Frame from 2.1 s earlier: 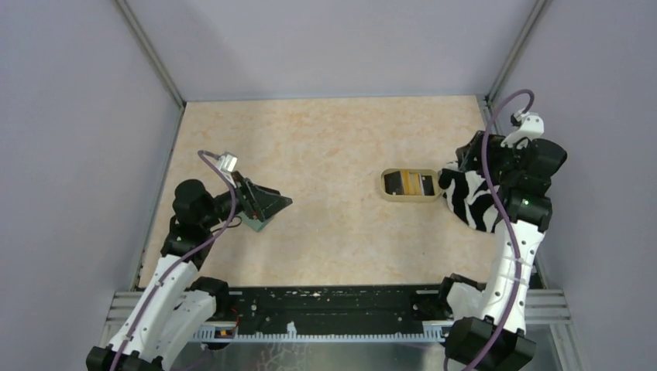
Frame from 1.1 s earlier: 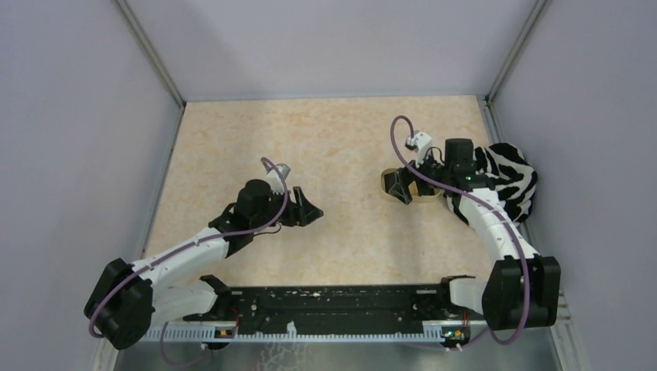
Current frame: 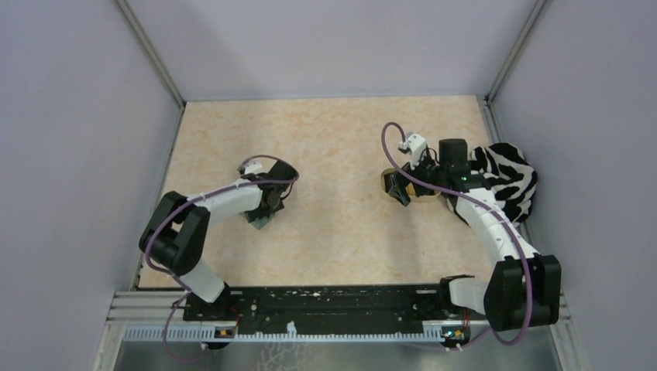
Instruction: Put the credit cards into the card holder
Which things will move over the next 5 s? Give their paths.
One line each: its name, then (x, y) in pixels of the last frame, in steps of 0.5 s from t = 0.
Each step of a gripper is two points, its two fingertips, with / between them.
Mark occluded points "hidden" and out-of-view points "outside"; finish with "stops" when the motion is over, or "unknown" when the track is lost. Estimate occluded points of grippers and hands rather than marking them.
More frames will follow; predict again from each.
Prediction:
green card holder: (258, 215) (295, 217) (349, 221) (351, 225) (352, 226) (351, 231) (350, 236) (351, 242) (354, 245) (357, 247) (359, 249)
robot's left gripper: (251, 216)/(268, 208) (296, 216)/(301, 216) (344, 223)/(345, 225) (348, 230)/(348, 230) (348, 227)/(348, 229) (347, 234)/(348, 236) (337, 224)/(344, 238) (320, 232)/(330, 236) (336, 244)/(341, 239) (347, 247)/(349, 243) (349, 254)/(352, 250)
robot's right gripper: (389, 193)/(408, 174) (377, 199)/(391, 178) (368, 226)/(371, 199) (364, 224)/(367, 201) (363, 238)/(361, 213) (364, 233)/(362, 220) (362, 231)/(362, 231) (367, 235)/(367, 235) (370, 242)/(370, 242) stops

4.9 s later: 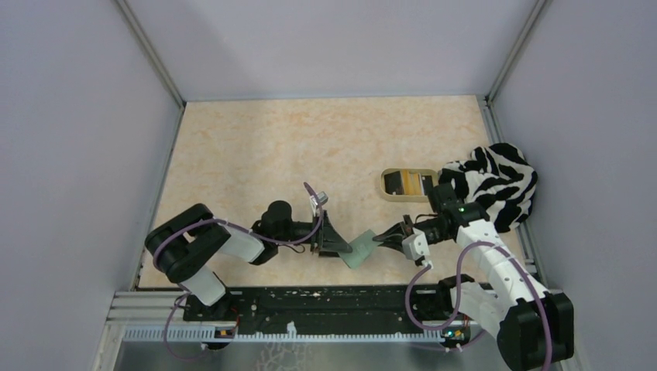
green card holder: (359, 249) (356, 237) (348, 216) (347, 214) (348, 215) (352, 217) (362, 223) (371, 228) (371, 228) (369, 228) (361, 226)
robot's left gripper: (349, 254)/(352, 250) (350, 249)/(350, 249) (335, 223)/(335, 223) (340, 217)/(340, 217) (345, 221)/(345, 221) (344, 220)/(344, 220) (321, 227)/(336, 219) (326, 234)/(341, 234) (344, 233)/(353, 233) (352, 229)/(357, 229) (344, 227)/(344, 227)
robot's right gripper: (374, 241)/(374, 241) (375, 245)/(372, 236) (366, 219)/(367, 199) (356, 220)/(359, 203) (354, 223)/(356, 211) (353, 214)/(353, 214) (354, 209)/(354, 209) (360, 210)/(360, 210) stops

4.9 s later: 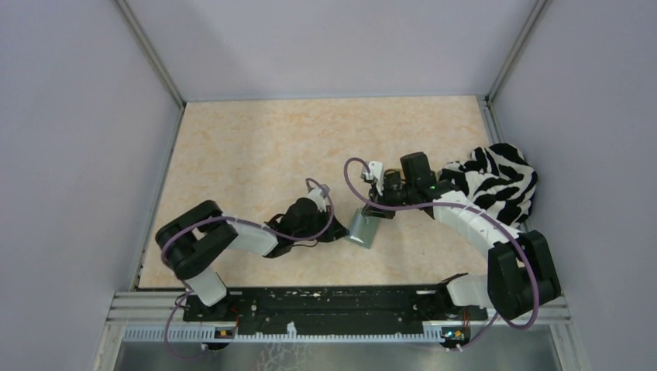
green card holder: (363, 229) (353, 218) (350, 223) (346, 226) (342, 228) (344, 229) (344, 230) (341, 229) (338, 228) (342, 229) (347, 231)
robot's left gripper: (348, 230)/(348, 230) (335, 218)/(335, 218) (326, 226)/(326, 226) (315, 234)/(315, 234) (316, 233)/(316, 233) (316, 235)/(316, 235) (319, 235)/(319, 235) (312, 234)/(312, 234) (313, 234)/(313, 234) (318, 237)/(318, 237) (327, 240)/(330, 239)
robot's right gripper: (363, 211)/(363, 211) (364, 213)/(370, 200) (359, 212)/(363, 203) (357, 218)/(358, 217) (358, 213)/(359, 212) (357, 221)/(357, 221) (349, 224)/(349, 224) (362, 219)/(362, 219) (357, 228)/(357, 228) (351, 230)/(351, 230) (343, 236)/(344, 235)

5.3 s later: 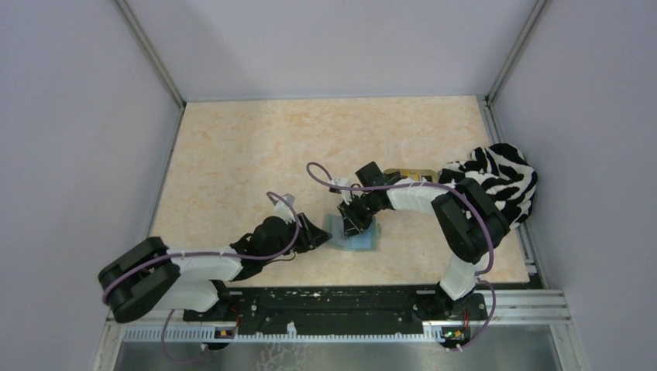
robot's left gripper: (323, 236)/(331, 234) (333, 236)/(333, 236) (336, 234)/(336, 234) (333, 234)/(333, 234) (336, 229)/(336, 229) (331, 206)/(348, 216) (351, 216)/(359, 223) (348, 229)/(354, 230) (344, 235)/(348, 236) stops
robot's right gripper: (344, 236)/(345, 234) (343, 236)/(345, 234) (346, 237)/(348, 235) (352, 233)/(354, 230) (371, 190)/(372, 185) (390, 170)/(405, 157) (400, 180)/(414, 180) (401, 181)/(411, 182) (394, 179)/(401, 181) (391, 178)/(398, 181) (385, 180)/(391, 183)

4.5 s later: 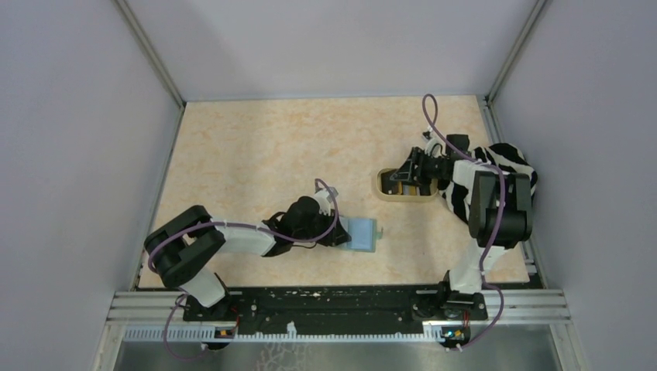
robot's right gripper: (390, 178)/(398, 182) (384, 180)/(390, 183) (382, 180)/(384, 182) (374, 186)/(379, 190) (374, 187)/(379, 191) (384, 183)/(388, 187) (387, 185)/(389, 187) (390, 186)/(390, 186) (392, 186)/(393, 186) (393, 186)/(393, 186) (399, 183)/(399, 183)

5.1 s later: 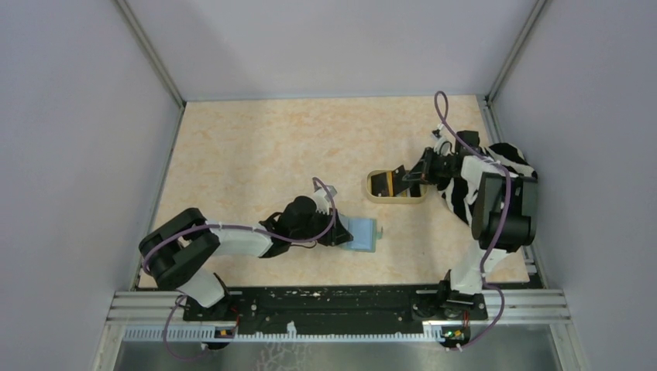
black credit card: (400, 179) (395, 171) (381, 172) (357, 187) (346, 203) (342, 209) (342, 210) (340, 217) stops
robot's left gripper: (349, 236)/(352, 237) (347, 229)/(355, 232) (334, 216)/(344, 226) (328, 213)/(335, 226) (330, 209)/(336, 218) (325, 204)/(331, 210) (318, 207)/(325, 212) (326, 213)/(329, 216) stops
robot's right gripper: (404, 179)/(404, 179) (405, 166)/(405, 166) (388, 171)/(388, 171) (361, 186)/(361, 186) (349, 202)/(349, 202) (346, 208)/(346, 208) (346, 209)/(346, 209) (343, 214)/(343, 214) stops

